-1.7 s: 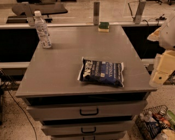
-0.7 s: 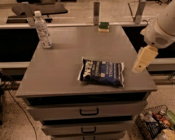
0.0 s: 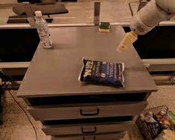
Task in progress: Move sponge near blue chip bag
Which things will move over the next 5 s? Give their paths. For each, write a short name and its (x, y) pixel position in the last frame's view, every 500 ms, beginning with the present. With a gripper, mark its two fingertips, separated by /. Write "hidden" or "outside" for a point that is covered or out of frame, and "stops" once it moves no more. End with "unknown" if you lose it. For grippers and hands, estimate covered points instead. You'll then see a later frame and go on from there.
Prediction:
robot gripper: (119, 50)/(131, 23) (120, 46)/(132, 20) (116, 41)/(129, 20) (110, 36)/(124, 21) (105, 34)/(119, 21) (102, 33)/(115, 22) (98, 31)/(110, 23) (96, 31)/(107, 23) (98, 31)/(104, 24) (100, 30)/(104, 24) (101, 28)/(105, 22)

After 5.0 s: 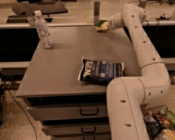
green and yellow sponge: (102, 25) (106, 22) (109, 19) (108, 25) (107, 30) (105, 34) (103, 38) (103, 43) (110, 44) (118, 46) (123, 50)
robot gripper: (101, 28)/(105, 22) (105, 25)/(109, 19) (110, 22)/(114, 16) (110, 28)/(114, 22) (110, 33)/(113, 27) (109, 37)/(112, 31) (108, 40)/(110, 35) (109, 44)/(110, 39) (117, 46)/(118, 41) (126, 48)/(126, 42) (131, 52)/(131, 46)

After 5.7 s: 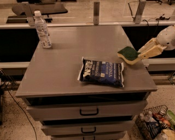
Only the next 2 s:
green and yellow sponge: (129, 55) (125, 59) (123, 61) (122, 61) (122, 61)
blue chip bag: (101, 72) (101, 73) (100, 74) (99, 74) (98, 74)
robot gripper: (138, 57)/(138, 51) (135, 61)/(134, 56) (136, 65)/(134, 54) (140, 68)/(136, 50) (144, 70)/(138, 46)

